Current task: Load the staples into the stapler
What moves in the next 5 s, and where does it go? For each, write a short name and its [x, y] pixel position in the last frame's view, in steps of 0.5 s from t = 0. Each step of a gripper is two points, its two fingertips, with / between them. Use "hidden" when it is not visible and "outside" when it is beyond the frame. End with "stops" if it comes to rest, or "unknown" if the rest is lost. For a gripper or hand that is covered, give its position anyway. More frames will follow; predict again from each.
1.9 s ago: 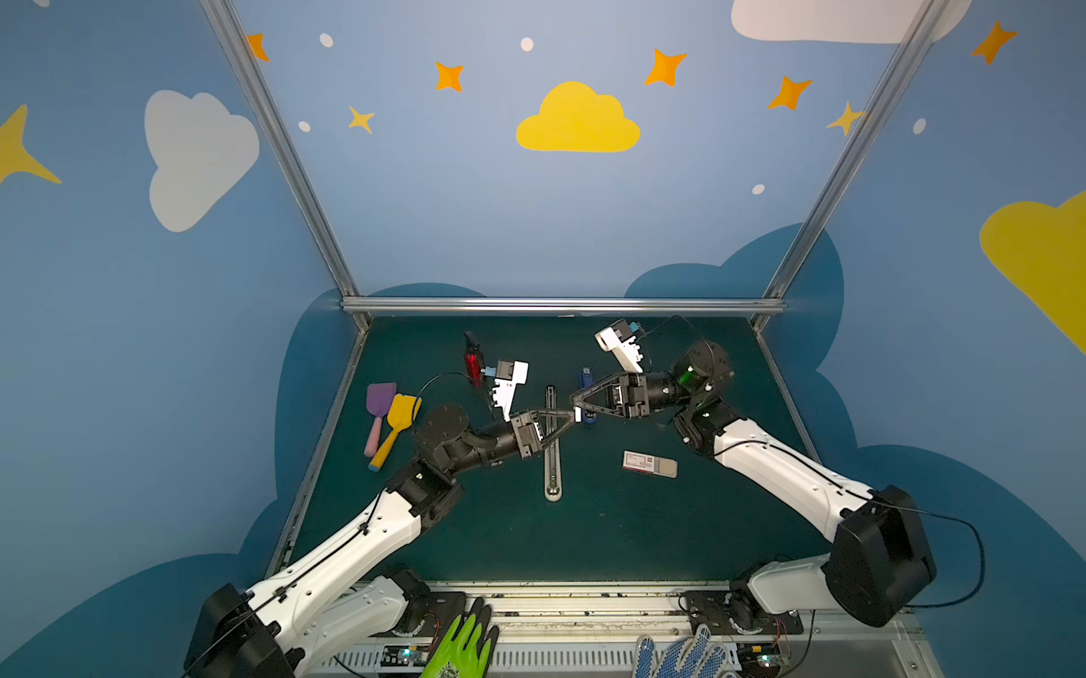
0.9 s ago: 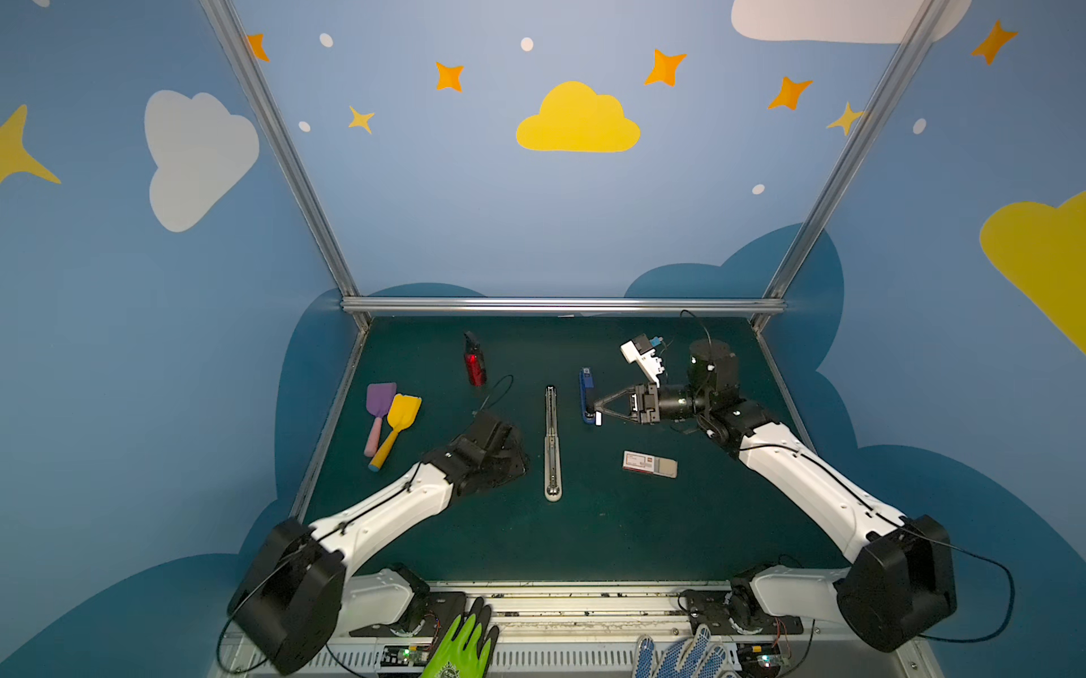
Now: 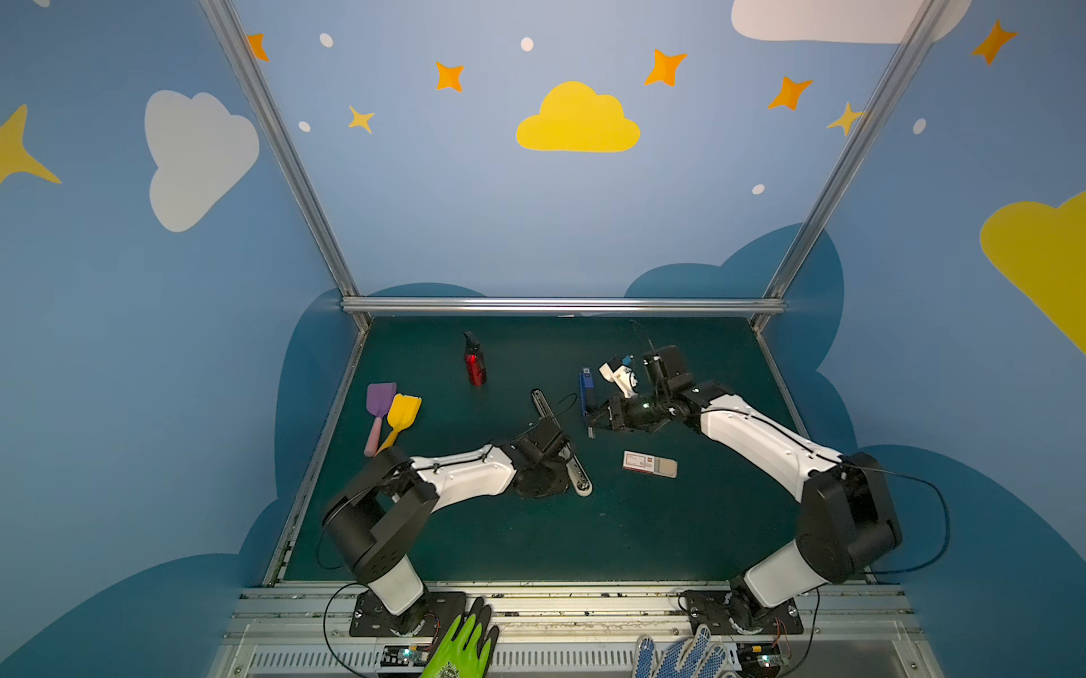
left gripper: [570, 473]/[565, 485] [512, 485]/[509, 492] stops
right gripper: [589, 419]/[590, 425] [565, 432]/[570, 436] [562, 436]/[567, 439] [558, 434]/[563, 437] [557, 434]/[562, 437] [557, 434]/[562, 438] [557, 440]/[562, 443] [559, 446]/[564, 450] [561, 450]/[566, 454] [566, 455]/[571, 458] [568, 457]/[573, 461]

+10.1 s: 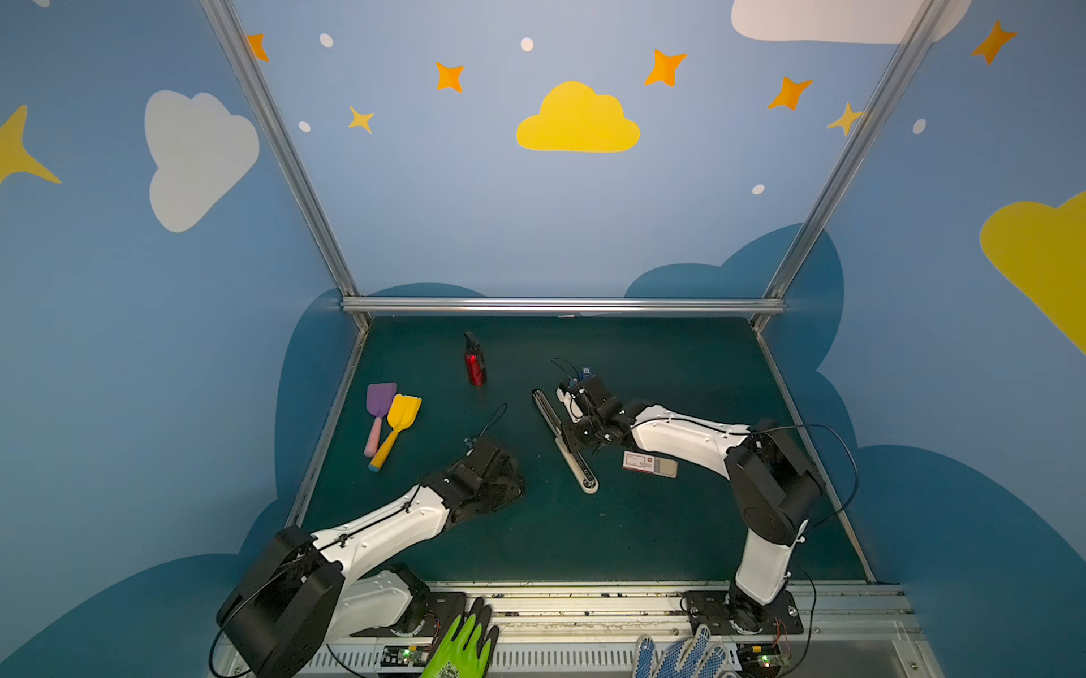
right gripper: [567, 441]/[572, 446] [567, 442]/[572, 447] [568, 448]/[573, 453] [570, 458]/[575, 463] [571, 461]/[576, 466] [572, 462]/[577, 467] [566, 447]/[571, 452] [565, 444]/[570, 449] [568, 450]/[573, 455] [577, 463]/[582, 468] [587, 475]/[592, 480]

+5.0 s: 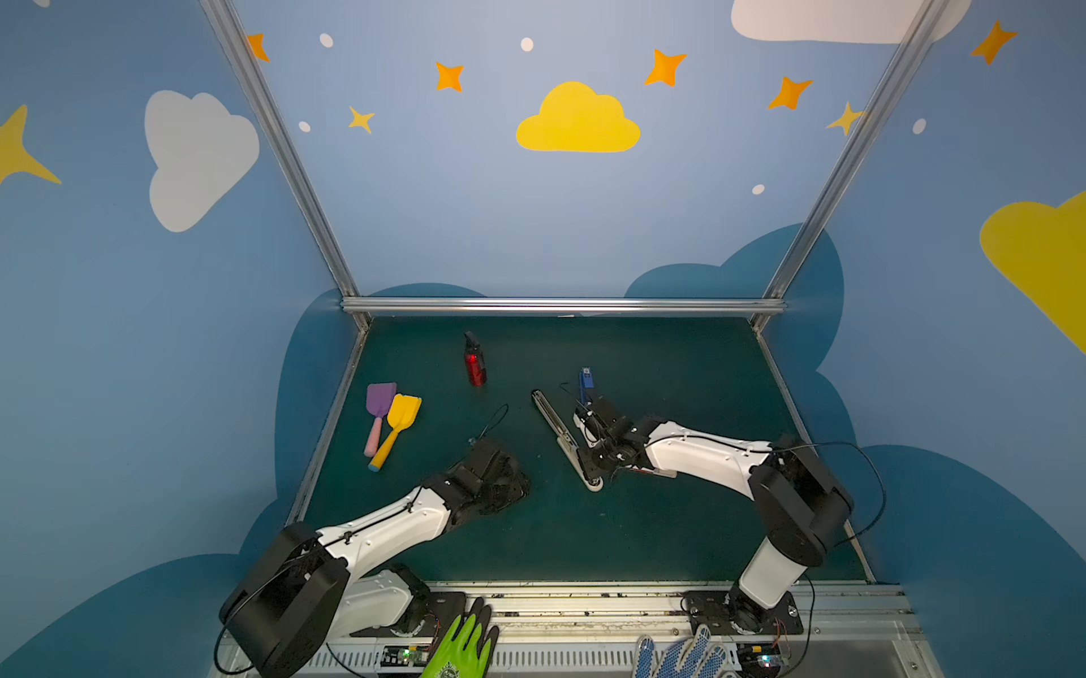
left gripper: [528, 485]/[524, 492] [531, 483]/[528, 490] [530, 482]/[527, 489] [527, 485]/[524, 492] [527, 486]/[523, 493] [529, 484]/[525, 491] [538, 474]/[535, 482] stops
right gripper: [587, 475]/[592, 480] [587, 465]/[593, 470] [574, 452]/[579, 457] [571, 452]/[576, 457] [577, 458]/[582, 463] [590, 464]/[596, 470] [601, 483]/[607, 492] [597, 489]/[605, 497] [592, 487]/[602, 485] stops

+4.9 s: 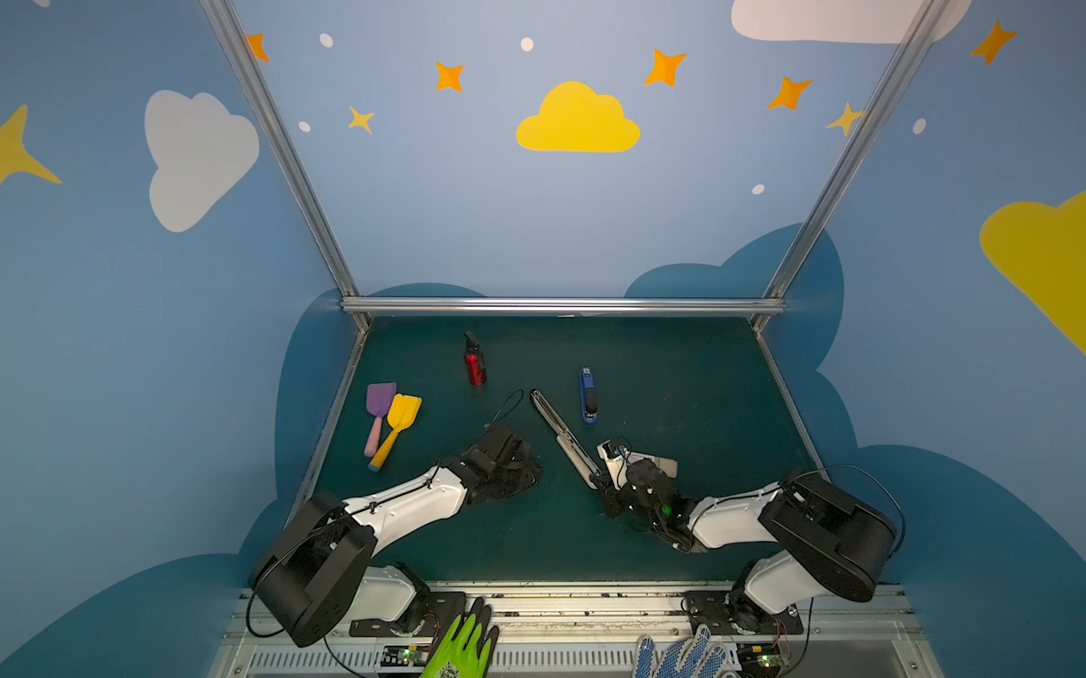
left gripper: [540, 470]/[536, 478] [541, 463]/[538, 473] [533, 447]/[528, 459] [523, 415]/[528, 428] [524, 406]/[531, 419] [528, 403]/[535, 416] [532, 401]/[539, 413] [538, 401]/[544, 412] [545, 400]/[549, 411] [544, 401]/[547, 412] [547, 394]/[550, 402]

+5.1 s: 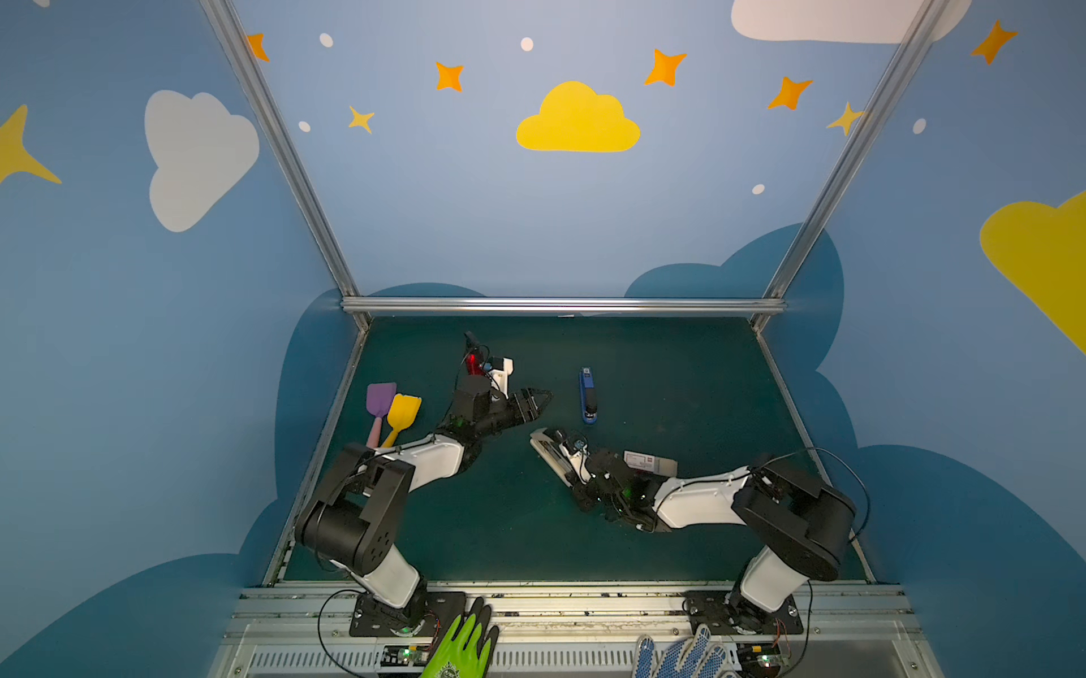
left gripper: [548, 392]/[551, 400] [545, 417]/[548, 425] [543, 424]/[545, 434] [543, 425]/[545, 435] [544, 426]/[545, 436] [548, 433]/[549, 444] [547, 443]/[545, 458] [539, 452]/[536, 466] [525, 457]/[524, 472] [512, 463]/[512, 480] [511, 466]/[511, 483]
right gripper: [570, 488]/[582, 481] [570, 488]/[582, 481] [572, 492]/[584, 483] [571, 489]/[582, 481] [570, 488]/[582, 479] [572, 486]/[584, 478] [572, 484]/[584, 476] [567, 481]/[579, 472] [568, 478]/[581, 470] [565, 449]/[577, 449] [557, 454]/[570, 463]

